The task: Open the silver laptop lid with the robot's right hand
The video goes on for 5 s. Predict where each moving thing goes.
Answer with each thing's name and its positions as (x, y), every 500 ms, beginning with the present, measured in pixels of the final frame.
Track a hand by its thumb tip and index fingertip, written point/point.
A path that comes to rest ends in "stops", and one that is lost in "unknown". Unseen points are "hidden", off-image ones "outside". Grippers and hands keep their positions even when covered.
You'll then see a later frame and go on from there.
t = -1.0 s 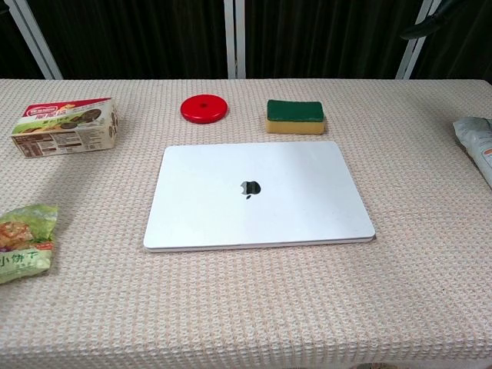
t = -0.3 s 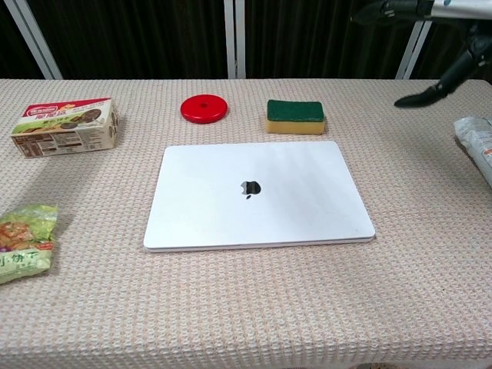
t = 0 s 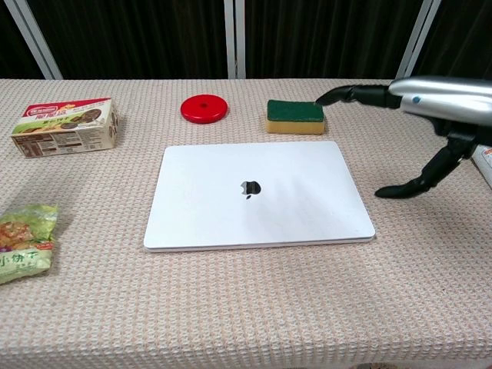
silver laptop: (258, 195) (258, 195) (257, 194) (249, 170) (241, 153) (241, 146) (243, 147) (244, 153) (249, 126) (253, 111) (253, 111)
left robot hand: outside outside outside outside (24, 229)/(58, 157) (106, 219)/(142, 157) (124, 220)/(161, 164) (130, 232)/(169, 184) (129, 238)/(169, 192) (127, 243)/(168, 198) (121, 239)/(162, 193)
right robot hand: (375, 194)/(315, 103) (290, 247)/(232, 171) (249, 248)/(197, 177) (238, 198)/(195, 159) (233, 152)/(194, 132) (233, 134)/(199, 114) (231, 133)/(197, 113) (241, 118)/(208, 88) (270, 55)/(243, 28) (305, 15)/(283, 0) (314, 6)/(300, 0)

